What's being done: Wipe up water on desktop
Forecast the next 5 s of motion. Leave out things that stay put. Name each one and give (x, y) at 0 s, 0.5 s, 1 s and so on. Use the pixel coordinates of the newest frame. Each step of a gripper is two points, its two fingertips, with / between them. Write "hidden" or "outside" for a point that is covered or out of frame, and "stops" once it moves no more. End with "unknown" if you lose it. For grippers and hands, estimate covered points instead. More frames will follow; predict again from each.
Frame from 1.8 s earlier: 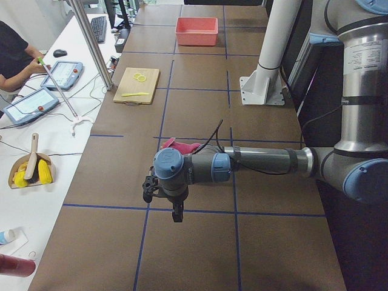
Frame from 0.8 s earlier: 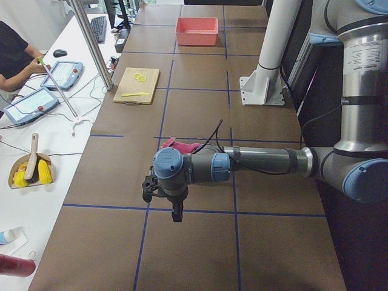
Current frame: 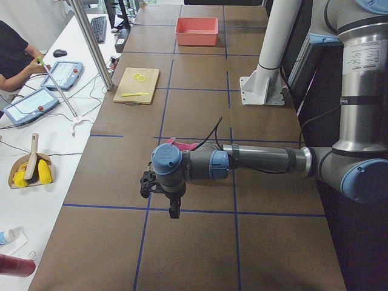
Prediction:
pink cloth: (181, 151) (181, 151) (181, 151) (181, 151) (181, 151) (181, 151) (181, 151) (179, 149) (176, 147) (174, 145) (168, 126)
robot's left gripper: (176, 212)/(178, 189) (164, 190)/(168, 169) (165, 168)/(166, 149) (173, 157)/(173, 139) (177, 157)/(177, 141) (177, 156)/(178, 144) (178, 152)/(178, 148) (178, 150)/(178, 150) (177, 146)/(177, 145) (173, 141)/(173, 140) (163, 119)/(163, 118)
robot's right gripper: outside (187, 0)/outside outside outside (186, 0)/outside (186, 0)/outside (186, 1)/outside (186, 0)/outside (186, 0)/outside (185, 0)/outside (180, 3)/outside

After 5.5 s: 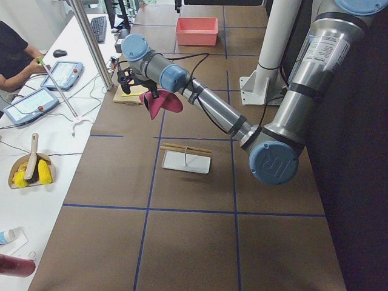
pink cloth: (161, 103) (161, 101) (166, 94) (174, 83) (182, 72) (185, 68) (188, 66) (190, 64) (191, 64) (191, 64) (195, 67)
robot's left gripper: (156, 95)/(155, 94) (158, 92)/(157, 91) (162, 85)/(162, 84) (166, 70)/(166, 70) (177, 63)/(177, 62) (184, 59)/(184, 58) (187, 54)/(187, 53) stops
robot's right gripper: (179, 12)/(177, 9) (178, 24)/(175, 22) (189, 41)/(183, 38) (200, 54)/(192, 50) (201, 56)/(193, 51) (201, 57)/(192, 53) (201, 58)/(193, 53) (202, 59)/(194, 54) (201, 60)/(195, 56) (198, 59)/(198, 59) (198, 58)/(198, 58)

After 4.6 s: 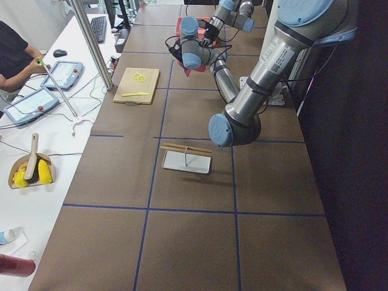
pink cloth: (191, 64) (197, 68) (200, 70) (198, 70) (202, 62) (206, 61) (209, 63) (212, 65) hidden hidden hidden
robot's left gripper: (187, 56)/(187, 55) (189, 57)/(185, 54) (193, 60)/(182, 49) (191, 61)/(180, 50) (188, 69)/(179, 57) (188, 77)/(183, 64) (182, 95)/(180, 81) (175, 115)/(177, 101) (172, 123)/(175, 109) stops
robot's right gripper: (198, 59)/(198, 59) (198, 58)/(198, 58) (198, 58)/(198, 58) (198, 58)/(198, 58) (201, 50)/(201, 50) (208, 44)/(208, 44) (213, 45)/(213, 44) (213, 59)/(213, 59) (208, 64)/(208, 64) (196, 60)/(196, 60) (184, 51)/(184, 51)

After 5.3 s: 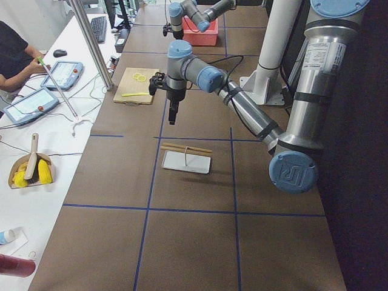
pink cloth: hidden hidden hidden (217, 76) hidden hidden hidden (180, 41) (185, 25) (190, 11) (191, 27)
robot's left gripper: (172, 124)/(175, 110) (172, 125)/(174, 111) (171, 126)/(174, 112) (171, 126)/(173, 112) (170, 126)/(173, 112) (171, 125)/(173, 111) (171, 126)/(173, 112) (171, 126)/(173, 112) (170, 129)/(173, 114) (164, 157)/(170, 141) (160, 188)/(167, 169)
robot's right gripper: (182, 50)/(182, 50) (191, 58)/(191, 58) (207, 66)/(207, 66) (215, 72)/(215, 72) (197, 71)/(197, 71) (183, 64)/(183, 64) (177, 55)/(178, 55) (180, 35)/(180, 35) (186, 9)/(186, 9) (191, 0)/(191, 0) (191, 2)/(191, 1)

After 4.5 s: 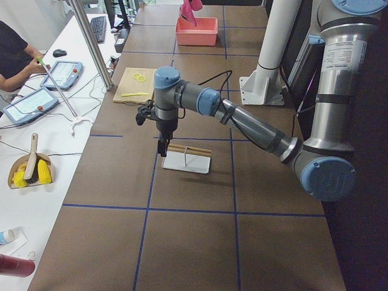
pink cloth: (190, 10) (191, 26) (191, 33) stops
robot's left gripper: (165, 155)/(170, 139) (160, 187)/(167, 168) (158, 201)/(165, 180) (160, 210)/(166, 189) (164, 215)/(167, 192) (165, 215)/(168, 192) stops

